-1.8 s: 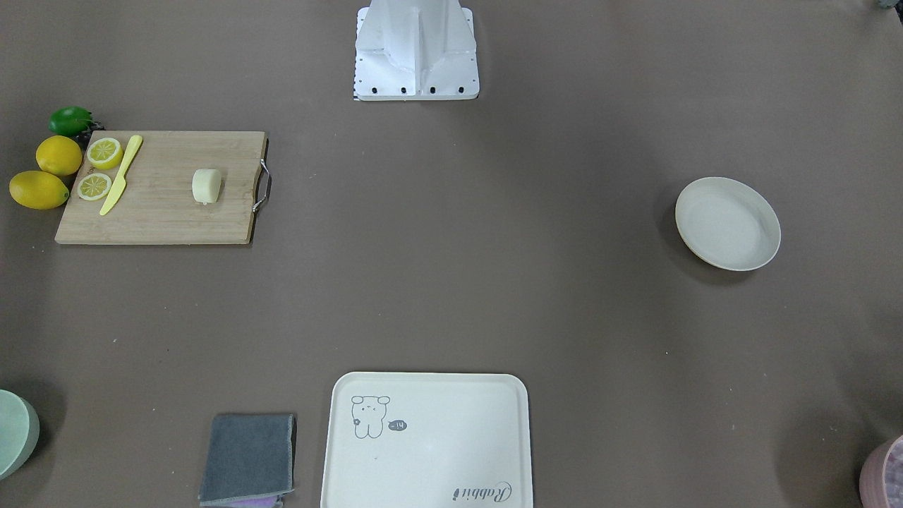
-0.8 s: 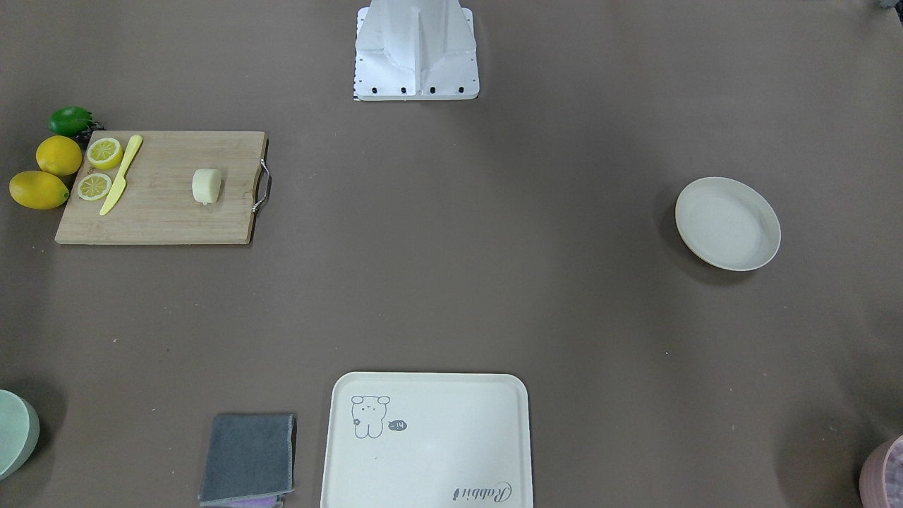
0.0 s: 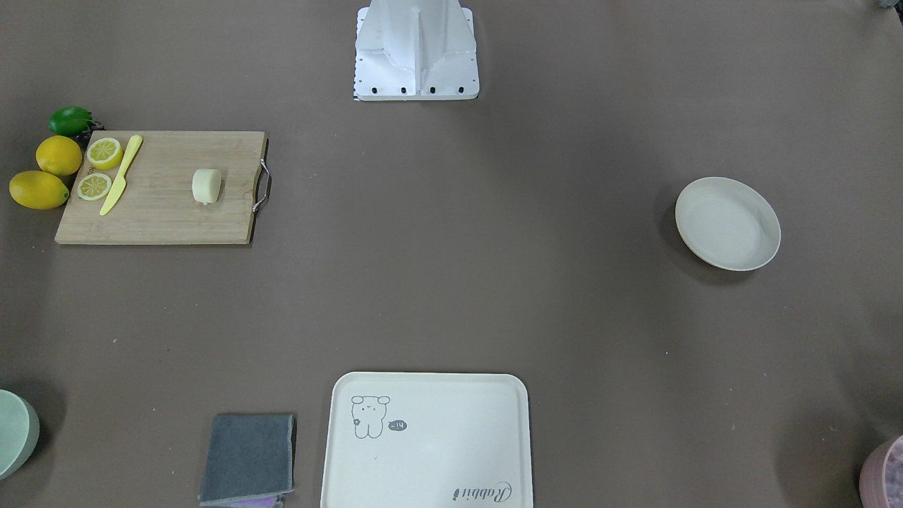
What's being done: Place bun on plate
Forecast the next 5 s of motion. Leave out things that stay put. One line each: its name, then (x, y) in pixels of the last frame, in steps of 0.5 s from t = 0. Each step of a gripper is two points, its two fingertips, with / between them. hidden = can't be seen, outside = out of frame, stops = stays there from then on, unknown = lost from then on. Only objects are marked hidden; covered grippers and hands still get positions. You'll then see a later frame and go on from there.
round white plate: (728, 223) (728, 223) (728, 223) (728, 223) (728, 223) (728, 223) (727, 225) (725, 229) (723, 232) (717, 241) (710, 253)
robot's left gripper: outside outside outside outside/(895, 253) (886, 261)/(832, 245) (849, 256)/(800, 240) (814, 258)/(769, 241) (793, 261)/(751, 243) (776, 259)/(757, 250) (777, 257)/(774, 255) (792, 268)/(790, 267)

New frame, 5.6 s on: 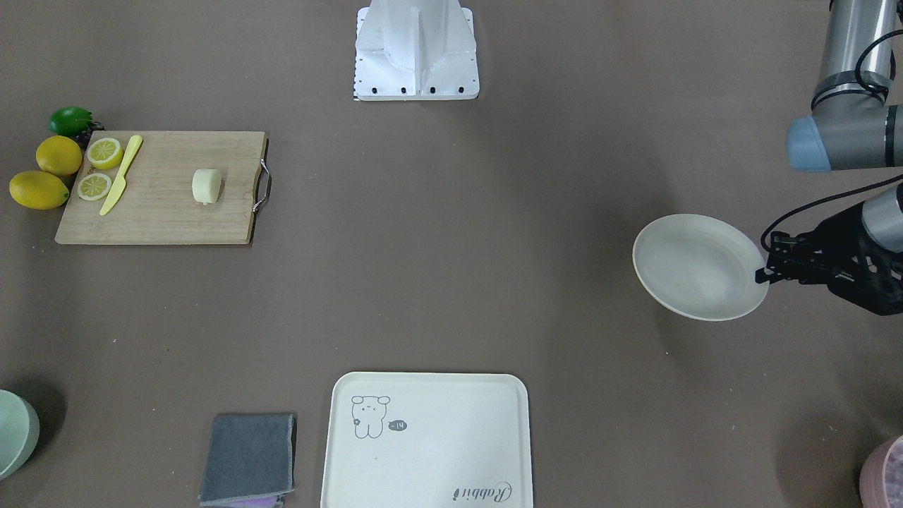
round white plate: (701, 267) (584, 249) (471, 231) (451, 227) (430, 222) (409, 217) stops
robot's left gripper: (763, 279)/(760, 278) (647, 268)/(644, 267) (527, 240)/(525, 239) (474, 216)/(472, 215) (474, 220)/(454, 212) (551, 266)/(499, 247) (733, 316)/(672, 297) (808, 320)/(745, 303) (821, 307)/(758, 290) (823, 294)/(760, 277) (821, 293)/(759, 276)
robot's right gripper: outside outside outside outside outside outside (122, 242)/(65, 264) (213, 198)/(161, 215) (214, 176)/(164, 190) (216, 174)/(166, 188) (225, 183)/(175, 196)

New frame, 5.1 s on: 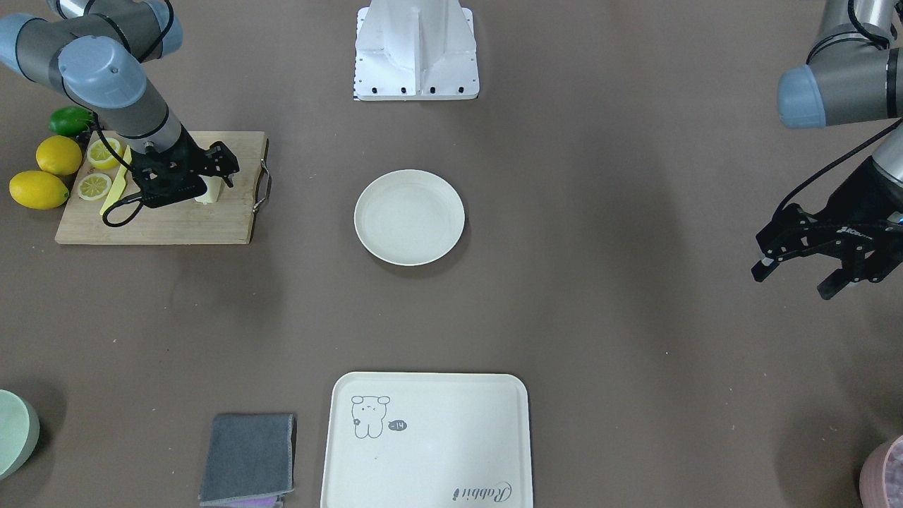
pale steamed bun: (207, 186) (207, 186) (207, 186) (216, 189) (233, 194) (292, 190) (352, 187) (375, 201) (397, 215) (409, 222) (416, 224)
robot's right gripper: (228, 186)/(178, 199) (234, 186)/(185, 199) (235, 183)/(188, 196) (232, 187)/(199, 196) (235, 199)/(226, 201) (293, 198)/(285, 201) (358, 191)/(353, 194) (393, 199)/(388, 201) (414, 212)/(404, 218) (432, 201)/(394, 223) (423, 213)/(376, 239)

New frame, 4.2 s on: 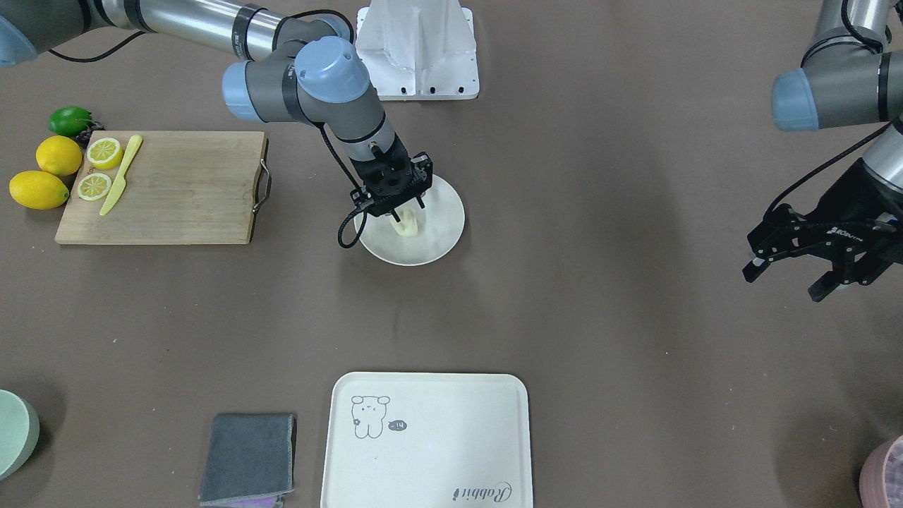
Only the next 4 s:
pale steamed bun: (405, 220) (411, 222) (418, 225) (424, 227) stops
robot's left gripper: (811, 296)/(749, 278) (812, 298)/(751, 281) (823, 302)/(761, 286) (873, 312)/(809, 300) outside/(901, 312) outside outside outside outside
robot's right gripper: (419, 211)/(401, 220) (438, 200)/(393, 225) (403, 227)/(354, 253) (288, 274)/(230, 302) (138, 301)/(71, 331) outside outside outside outside

